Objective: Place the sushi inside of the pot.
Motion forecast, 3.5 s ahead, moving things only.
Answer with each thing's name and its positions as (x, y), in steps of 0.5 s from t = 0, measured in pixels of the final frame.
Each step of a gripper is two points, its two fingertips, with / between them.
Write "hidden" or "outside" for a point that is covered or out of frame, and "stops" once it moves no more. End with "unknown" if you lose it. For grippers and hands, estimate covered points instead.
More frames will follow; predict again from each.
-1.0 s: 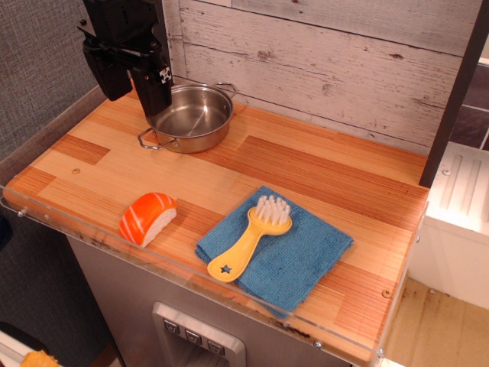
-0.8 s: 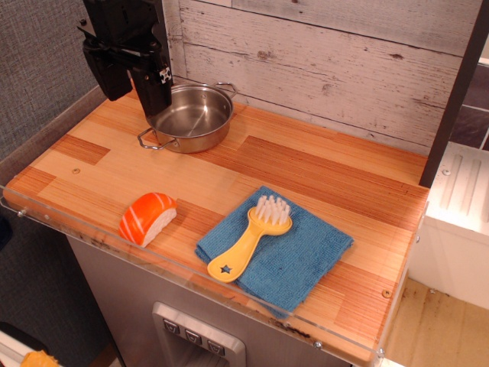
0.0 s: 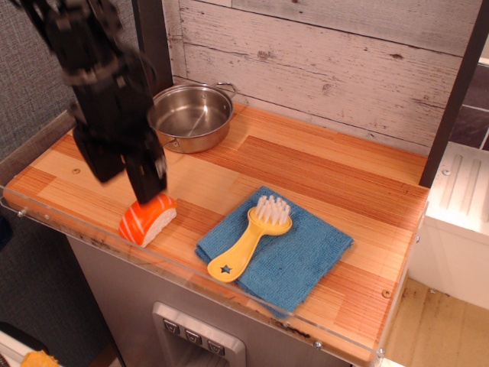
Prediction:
salmon sushi toy: (148, 219) (148, 219) (151, 219) (160, 144) (186, 93) (189, 121) stops
black robot gripper: (112, 177)/(151, 198) (125, 210)/(167, 233) (136, 214)/(170, 239) (146, 136)/(179, 154) (173, 91)/(202, 102) (172, 107)/(205, 117) (161, 103)/(201, 117) (129, 124)/(167, 143)

